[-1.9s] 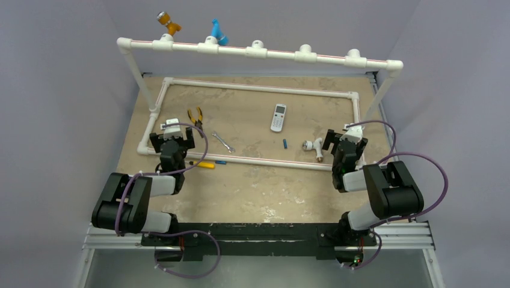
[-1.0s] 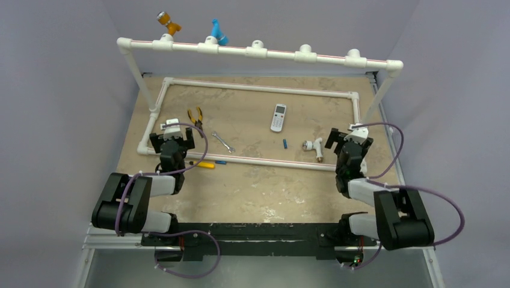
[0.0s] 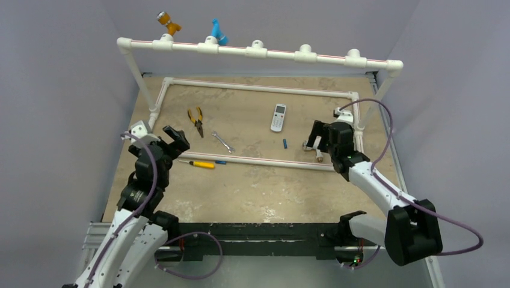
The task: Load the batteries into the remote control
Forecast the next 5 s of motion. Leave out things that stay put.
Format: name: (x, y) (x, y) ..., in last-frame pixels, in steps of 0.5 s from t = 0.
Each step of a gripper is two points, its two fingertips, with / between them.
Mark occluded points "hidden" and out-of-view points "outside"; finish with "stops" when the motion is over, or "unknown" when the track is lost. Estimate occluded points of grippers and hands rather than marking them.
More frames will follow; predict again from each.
white remote control: (278, 118) (278, 118) (278, 118) (278, 118) (278, 118) hidden hidden (253, 152) (248, 159) (236, 166) (236, 165)
robot's left gripper: (159, 143)/(181, 131) (171, 148)/(194, 146) (178, 153)/(202, 153) (180, 154)/(203, 154) (180, 154)/(203, 155) (181, 154)/(203, 155) (178, 154)/(201, 153) (197, 150)/(212, 146) (219, 150)/(230, 145) (226, 156)/(236, 151) (230, 159)/(235, 156)
robot's right gripper: (310, 136)/(331, 141) (281, 122)/(299, 125) (272, 122)/(288, 127) (268, 122)/(280, 125) (270, 124)/(282, 125) (272, 124)/(281, 126) (272, 142)/(281, 140) (260, 158)/(269, 154) (253, 176)/(260, 171) (241, 185)/(248, 179) (240, 181)/(248, 175)

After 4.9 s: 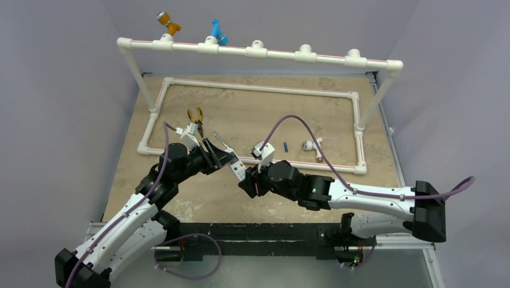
white remote control: (236, 165) (235, 165) (235, 165) (237, 163) (240, 161) (241, 159) (244, 154) (248, 149) (243, 159) (234, 167) (232, 169)
white battery cover: hidden hidden hidden hidden hidden hidden hidden hidden (247, 163) (240, 173) (237, 176)
robot's left gripper: (230, 159)/(235, 156) (233, 156)/(235, 155) (234, 157)/(235, 156) (240, 151)/(240, 151) (241, 150)/(241, 150) (241, 149)/(241, 150) (239, 149)/(239, 150) (234, 150)/(240, 148) (231, 159)/(240, 154) stops
robot's right gripper: (240, 183)/(248, 177) (237, 178)/(244, 172) (245, 177)/(259, 167) (257, 171)/(267, 165) (252, 172)/(254, 168) (252, 173)/(252, 170) (246, 172)/(246, 171) (258, 157)/(260, 156) (254, 168)/(256, 166) (237, 176)/(238, 175) (238, 176)/(239, 175)

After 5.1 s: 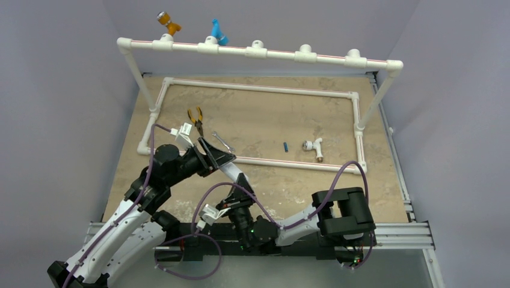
white remote control: (232, 169) (232, 169) (232, 168) (231, 169) (235, 172) (235, 172) (236, 172) (237, 173) (237, 173) (239, 178) (238, 183)
white battery cover: (237, 176) (237, 175) (237, 175) (237, 177) (241, 180) (241, 180) (241, 180) (241, 181) (242, 181) (245, 187) (243, 191)
robot's left gripper: (227, 161)/(234, 156) (230, 159)/(232, 158) (231, 159)/(233, 157) (231, 161)/(233, 161) (236, 163)/(237, 163) (237, 166)/(238, 166) (237, 165)/(238, 165) (238, 165)/(239, 165) (239, 166)/(240, 166) (239, 170)/(240, 170) (239, 176)/(240, 176)
robot's right gripper: (238, 176)/(240, 175) (239, 176)/(241, 174) (228, 186)/(241, 172) (243, 188)/(261, 167) (235, 199)/(253, 181) (234, 191)/(249, 178) (236, 191)/(244, 183) (238, 190)/(246, 182) (240, 190)/(247, 181) (248, 194)/(256, 176) (262, 200)/(264, 187)

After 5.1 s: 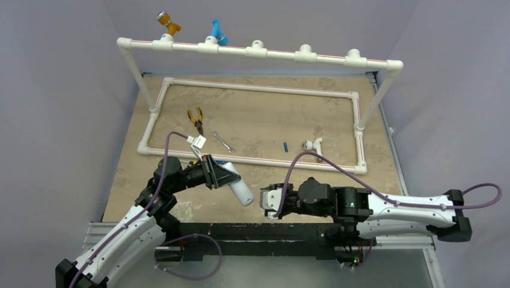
robot's right gripper: (260, 201)/(260, 191) (251, 202)/(251, 193) (250, 204)/(249, 195) (250, 201)/(250, 195) (250, 200)/(250, 195) (249, 199)/(249, 194) (250, 196)/(251, 190) (251, 196)/(252, 189) (253, 198)/(253, 189) (253, 204)/(255, 183) (244, 200)/(256, 177)

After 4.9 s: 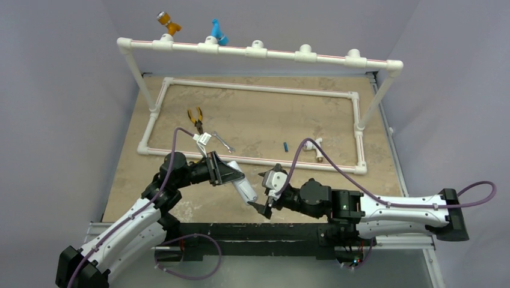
white remote control: (242, 182) (242, 182) (242, 182) (242, 182) (242, 182) (241, 183) (240, 185) (238, 188) stops
white battery cover: (248, 190) (248, 190) (248, 190) (248, 190) (249, 189) (252, 186) (268, 170) hidden hidden (266, 193) (266, 193)
robot's left gripper: (243, 175)/(244, 175) (243, 174)/(244, 174) (243, 174)/(244, 174) (243, 174)/(244, 174) (243, 175)/(244, 174) (243, 175)/(244, 174) (242, 177)/(243, 177) (239, 180)/(240, 180) stops
robot's right gripper: (248, 201)/(257, 176) (241, 197)/(257, 182) (248, 196)/(260, 187) (248, 196)/(256, 189) (248, 195)/(253, 191) (252, 193)/(256, 189) (269, 176)/(273, 174) (267, 197)/(270, 195) (261, 190)/(275, 183) (277, 146)/(286, 145) (280, 147)/(286, 146)

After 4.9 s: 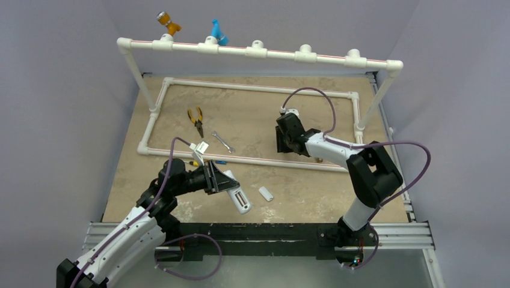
small blue battery: hidden hidden (285, 147) (285, 147) (286, 149) (286, 150) hidden (287, 164) (287, 187) (290, 198) (292, 203)
robot's right gripper: (280, 147)/(287, 146) (281, 148)/(286, 148) (283, 145)/(286, 145) (281, 145)/(285, 144) (283, 145)/(284, 145) (287, 148)/(287, 148) (290, 136)/(291, 136) (284, 162)/(284, 162) (287, 191)/(287, 190) (290, 201)/(290, 201) (292, 201)/(292, 201)

